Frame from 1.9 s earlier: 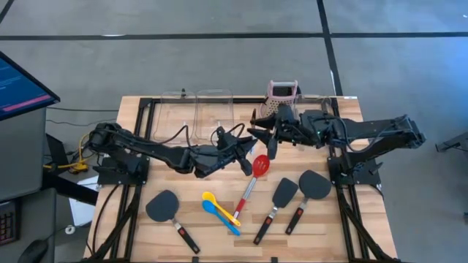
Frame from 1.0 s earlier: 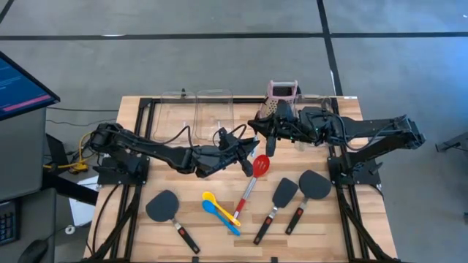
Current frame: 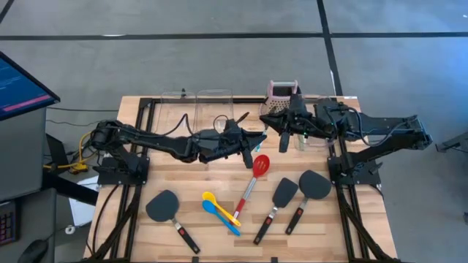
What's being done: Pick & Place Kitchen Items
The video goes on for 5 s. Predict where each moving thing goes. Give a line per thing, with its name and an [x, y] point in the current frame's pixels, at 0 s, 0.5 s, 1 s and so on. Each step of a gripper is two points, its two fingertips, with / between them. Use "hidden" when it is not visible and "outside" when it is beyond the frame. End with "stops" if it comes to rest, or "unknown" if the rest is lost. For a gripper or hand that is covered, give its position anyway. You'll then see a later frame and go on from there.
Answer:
small white and light blue utensil: [263, 135] [266, 133] [270, 129] [275, 124] [283, 120] [303, 116] [318, 114] [317, 119] [315, 124] [313, 129] [313, 133]
robot's left gripper: [265, 132]/[265, 133] [265, 130]/[266, 133] [267, 129]/[269, 134] [267, 129]/[269, 134] [267, 130]/[269, 135] [268, 131]/[269, 136] [268, 135]/[270, 141] stops
robot's right gripper: [260, 117]/[260, 117] [262, 114]/[262, 114] [262, 115]/[262, 115] [263, 115]/[263, 115] [284, 102]/[284, 102] [307, 95]/[307, 95] [310, 93]/[310, 93] [310, 99]/[310, 99] [307, 108]/[307, 108] [305, 114]/[305, 114] [304, 118]/[304, 118]

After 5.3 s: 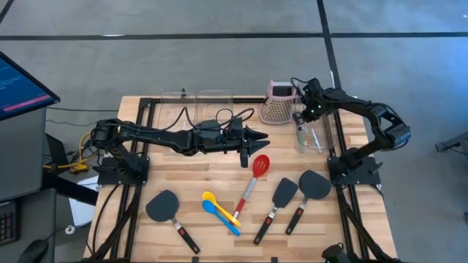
robot's left gripper: [268, 136]/[270, 142] [268, 136]/[269, 142] [268, 136]/[269, 142] [268, 136]/[269, 142] [236, 141]/[236, 145] [215, 150]/[215, 150] [218, 161]/[218, 161] [212, 156]/[212, 157] [210, 155]/[210, 155] [201, 154]/[201, 154] [212, 152]/[212, 153]
robot's right gripper: [304, 120]/[304, 120] [304, 119]/[304, 119] [305, 112]/[306, 111] [307, 107]/[307, 107] [320, 122]/[320, 122] [323, 128]/[323, 128] [312, 137]/[312, 137] [313, 143]/[313, 143] [304, 133]/[304, 133] [285, 140]/[285, 140] [282, 148]/[282, 148]

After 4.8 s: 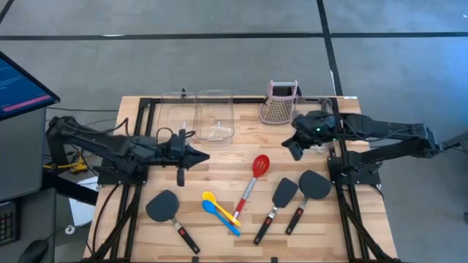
robot's left gripper: [210, 155]/[210, 156] [212, 156]/[212, 156] [210, 170]/[210, 170] [217, 167]/[217, 167] [230, 187]/[230, 187] [230, 202]/[230, 202] [227, 207]/[226, 207] [224, 211]/[222, 215] [222, 216]/[219, 222] [224, 219]/[221, 225] [226, 221]/[223, 227]
robot's right gripper: [282, 144]/[282, 144] [278, 152]/[278, 152] [260, 159]/[260, 159] [263, 144]/[263, 144] [271, 133]/[271, 133] [281, 134]/[281, 134] [279, 135]/[279, 135] [276, 138]/[276, 138] stops

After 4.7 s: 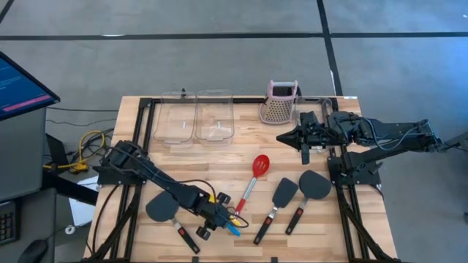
blue plastic spoon: [219, 216] [219, 219] [216, 219] [206, 216] [209, 192] [226, 148] [239, 134] [244, 134] [247, 135] [251, 136] [252, 136]
robot's left gripper: [224, 220]/[221, 226] [226, 222]/[224, 226] [221, 227]/[221, 227] [212, 220]/[212, 220] [218, 196]/[218, 196] [233, 142]/[233, 143] [246, 128]/[246, 128] [250, 130]/[250, 131] [257, 133]/[257, 133] stops
robot's right gripper: [276, 138]/[276, 138] [276, 138]/[276, 138] [277, 138]/[277, 138] [282, 139]/[282, 139] [285, 138]/[285, 138] [272, 141]/[272, 141] [252, 142]/[252, 141] [242, 149]/[243, 137] [241, 147]/[242, 137] [242, 143]/[242, 142] [242, 143]/[242, 142]

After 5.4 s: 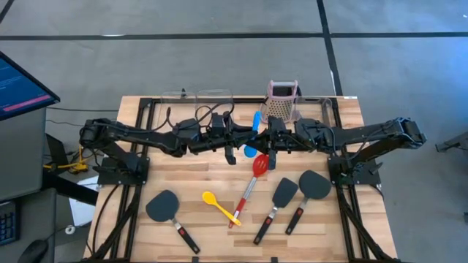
blue plastic spoon: [253, 135] [255, 140] [256, 142] [256, 142] [256, 142] [256, 142] [257, 142] [243, 130] [211, 114] [186, 102] [180, 103]
robot's left gripper: [257, 128]/[257, 128] [257, 125]/[258, 131] [257, 126]/[258, 133] [258, 128]/[258, 132] [258, 132]/[258, 133] [258, 132]/[258, 132] [258, 129]/[258, 129] [252, 120]/[252, 120] [210, 102]/[210, 102] [182, 88]/[182, 88] [184, 92]/[184, 92]
robot's right gripper: [244, 143]/[245, 143] [248, 149]/[248, 148] [249, 149]/[249, 149] [250, 150]/[250, 149] [249, 149]/[250, 148] [249, 149]/[249, 146] [257, 145]/[256, 137] [290, 135]/[289, 129] [305, 120]/[305, 119] stops

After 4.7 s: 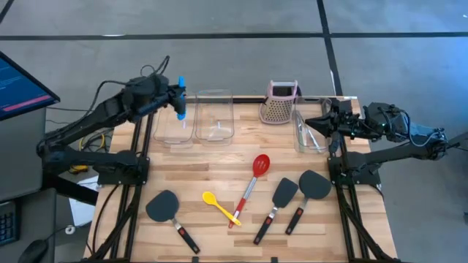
blue plastic spoon: [181, 99] [178, 105] [175, 112] [177, 116] [179, 120] [179, 125] [179, 129] stops
robot's left gripper: [183, 87]/[184, 87] [185, 93]/[185, 93] [180, 102]/[180, 102] [183, 107]/[183, 108] [183, 113]/[183, 114] [179, 115]/[184, 117] [184, 94]/[188, 96] [188, 113]/[188, 114] [198, 151]/[198, 151] [211, 166]/[211, 166] [226, 172]/[226, 172]
robot's right gripper: [304, 122]/[304, 122] [304, 122]/[304, 122] [304, 122]/[304, 122] [304, 122]/[304, 122] [304, 122]/[304, 122] [304, 122]/[304, 122] [304, 122]/[304, 122] [301, 124]/[301, 124] [294, 127]/[294, 127] [294, 131]/[294, 131] [294, 132]/[294, 132]

